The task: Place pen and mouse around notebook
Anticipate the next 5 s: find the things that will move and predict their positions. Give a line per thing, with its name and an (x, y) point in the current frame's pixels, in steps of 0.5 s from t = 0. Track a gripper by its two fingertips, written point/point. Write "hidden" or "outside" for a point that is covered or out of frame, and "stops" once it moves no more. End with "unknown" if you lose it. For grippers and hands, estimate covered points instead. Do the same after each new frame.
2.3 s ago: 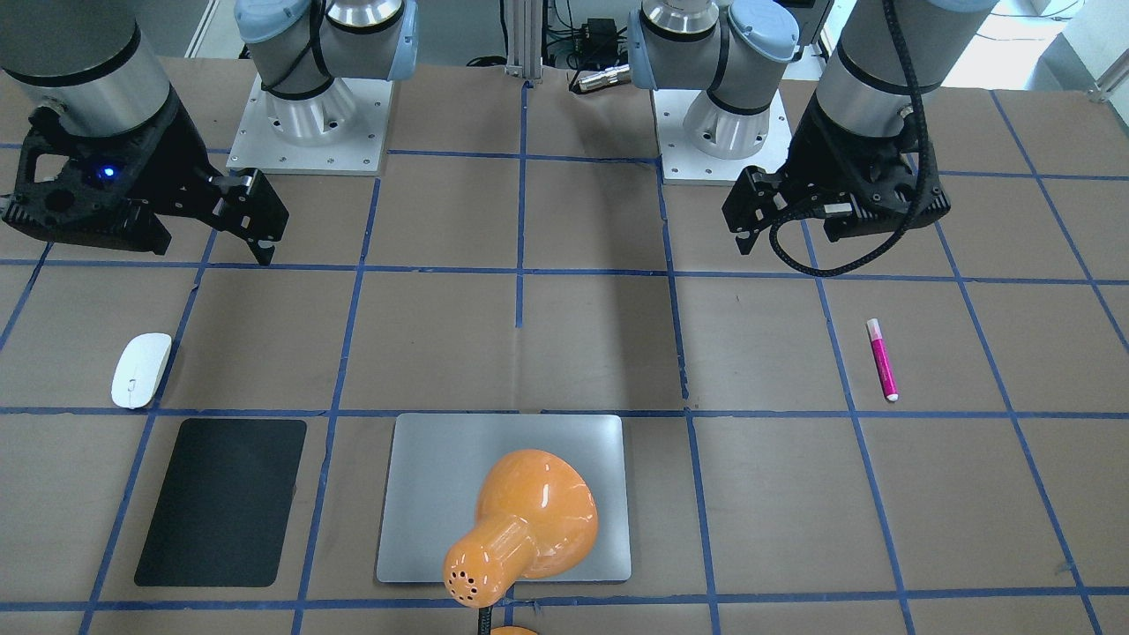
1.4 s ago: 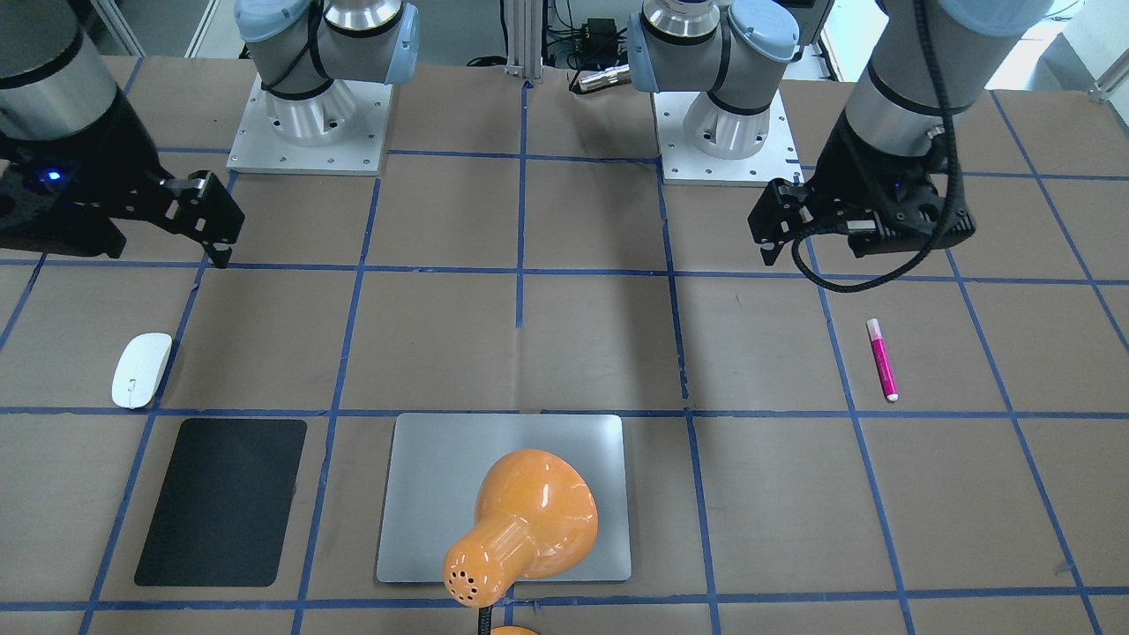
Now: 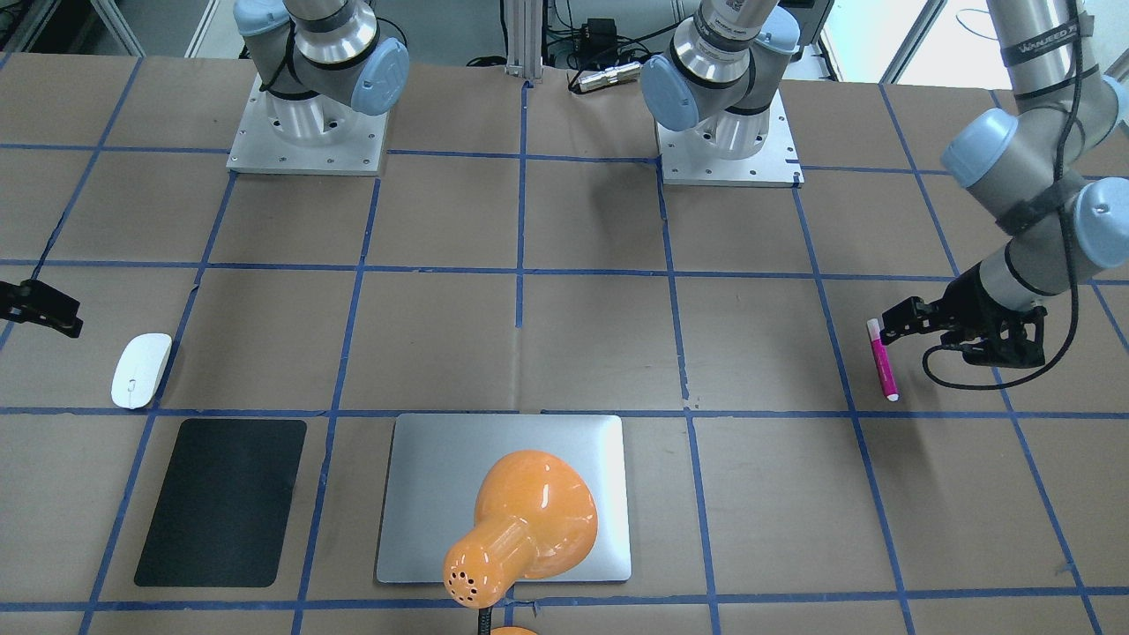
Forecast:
pink pen: (882, 360) (882, 360) (884, 359) (888, 356) (854, 343) (773, 317) (693, 291) (618, 284) (574, 301) (531, 318) (518, 327)
white computer mouse: (141, 369) (141, 369) (142, 369) (145, 369) (157, 388) (179, 431) (202, 473) (215, 491) stops
robot's left gripper: (926, 352)/(871, 348) (908, 355)/(854, 351) (898, 358)/(859, 356) (889, 355)/(871, 355) (895, 341)/(884, 341) (843, 303)/(833, 306) (709, 282)/(701, 288) (611, 278)/(606, 287) (543, 301)/(540, 311) (515, 318)/(513, 328) (514, 325)/(513, 335)
robot's right gripper: (97, 350)/(23, 346) (153, 380)/(85, 379) (172, 380)/(106, 379) (175, 375)/(115, 374) (165, 377)/(123, 375) (148, 421)/(100, 419) (215, 483)/(167, 480) (241, 497)/(193, 494) (242, 495)/(182, 491) (219, 406)/(133, 401) (257, 254)/(161, 250)

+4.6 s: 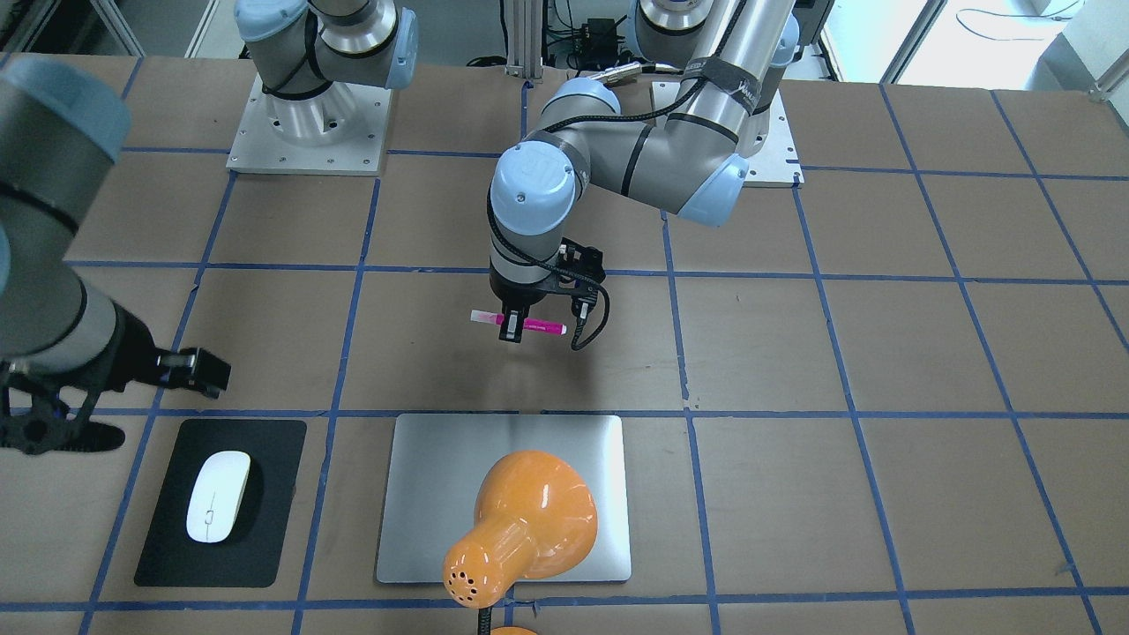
robot's left gripper: (515, 320)/(513, 331) (514, 326)/(513, 336) (516, 324)/(512, 343) (526, 310)/(512, 365) (593, 303)/(560, 357) (719, 287)/(666, 325) (798, 271)/(731, 292) (817, 268)/(741, 278) (832, 265)/(751, 268) (833, 259)/(749, 257) (833, 263)/(749, 259)
robot's right gripper: (222, 358)/(132, 353) (266, 228)/(171, 225) (297, 225)/(208, 225) (288, 225)/(196, 225) (286, 223)/(193, 222) (282, 228)/(188, 226) stops

